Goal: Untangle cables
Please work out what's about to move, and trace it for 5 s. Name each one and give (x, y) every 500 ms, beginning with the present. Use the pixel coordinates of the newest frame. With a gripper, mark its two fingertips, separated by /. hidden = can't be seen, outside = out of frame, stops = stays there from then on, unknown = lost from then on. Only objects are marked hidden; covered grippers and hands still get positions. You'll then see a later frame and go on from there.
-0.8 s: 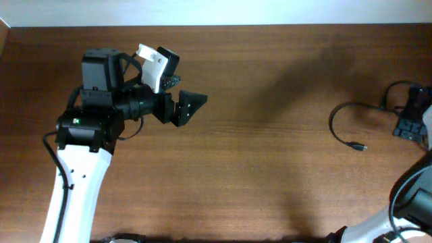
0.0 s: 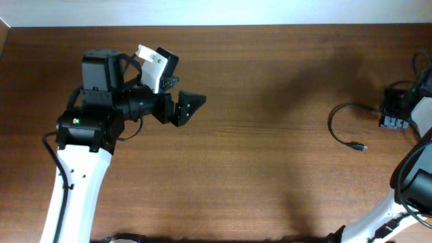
black cable: (373, 113) (386, 117) (415, 101) (412, 106) stops
robot's left gripper: (180, 80)/(206, 98) (181, 84)/(206, 99) (190, 88)/(215, 104) (185, 58)/(213, 79) (100, 94)/(151, 106) (105, 102)/(153, 108) (110, 106)/(157, 115) (90, 145)/(130, 136) (107, 149)/(145, 146) stops
robot's right gripper: (386, 98)/(382, 119) outside outside outside (378, 100)/(418, 117) (330, 149)/(372, 147) (329, 150)/(371, 146) (329, 150)/(371, 146) (329, 150)/(371, 146) (329, 150)/(371, 146) (343, 136)/(391, 135)

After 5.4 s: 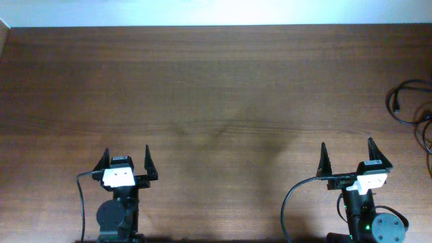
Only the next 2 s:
robot's right gripper: (324, 142)/(367, 138) (321, 140)/(359, 141) (312, 147)/(349, 145) stops

